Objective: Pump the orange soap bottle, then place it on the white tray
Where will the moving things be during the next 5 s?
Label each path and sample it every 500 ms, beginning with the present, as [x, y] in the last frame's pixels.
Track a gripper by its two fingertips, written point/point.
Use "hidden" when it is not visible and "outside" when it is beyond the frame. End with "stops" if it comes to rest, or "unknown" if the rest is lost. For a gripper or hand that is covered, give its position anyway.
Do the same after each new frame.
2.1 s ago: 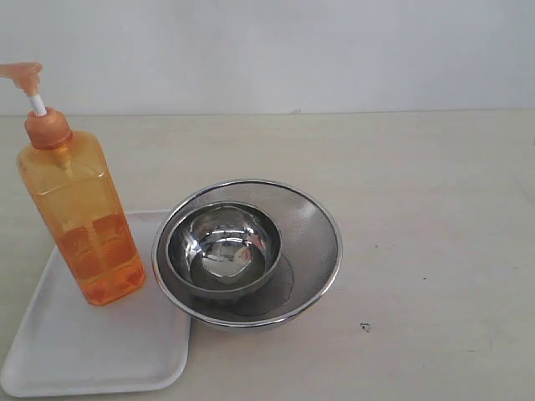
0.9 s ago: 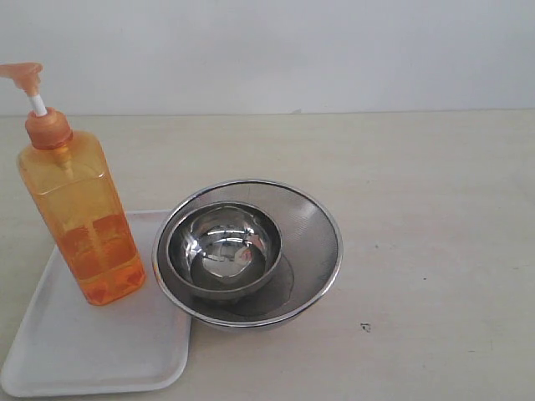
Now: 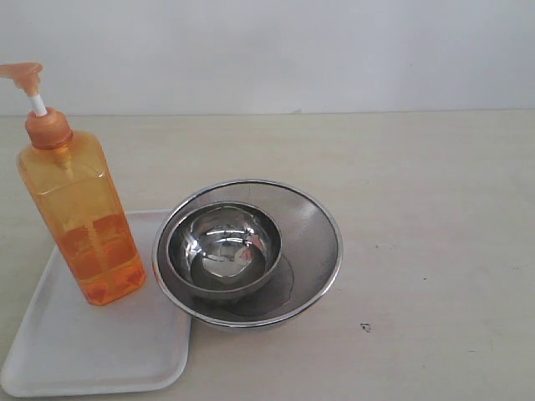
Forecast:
robot's left gripper: outside outside outside outside outside outside outside [3, 130]/[8, 131] [1, 137]/[11, 138] outside/[52, 133] [23, 107]/[95, 122]

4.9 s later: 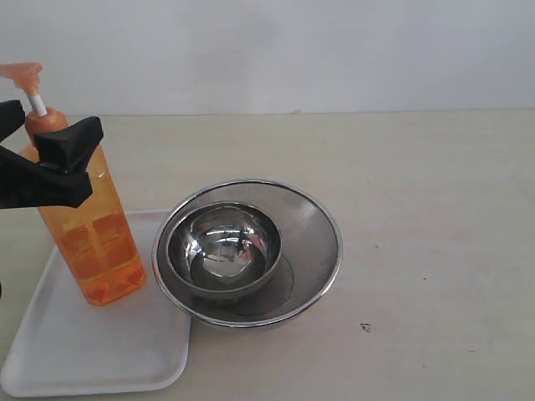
orange soap pump bottle: [78, 206] [82, 203] [86, 201] [87, 202] [86, 207] [83, 212] [82, 216] [81, 219] [76, 225] stops
robot's left gripper: [21, 110]/[93, 125] [46, 116]/[82, 123] [51, 113]/[87, 122] [36, 97]/[69, 111] [58, 111]/[81, 128] [52, 109]/[75, 126] [53, 116]/[76, 134] [44, 97]/[81, 123] [48, 110]/[81, 124] [8, 120]/[44, 122] [18, 206]/[21, 207]

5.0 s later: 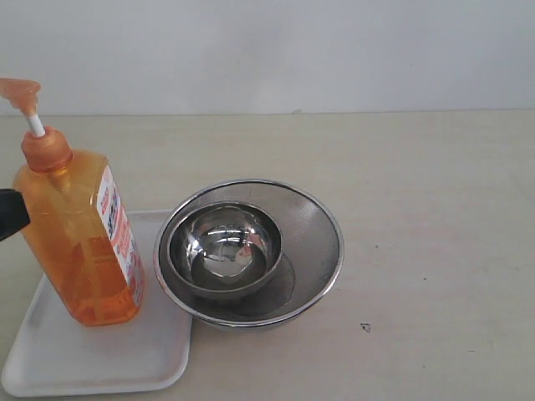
robot's left gripper: [18, 206]/[21, 207] [55, 376]/[56, 382] [44, 364]/[45, 372] outside outside outside outside outside stops

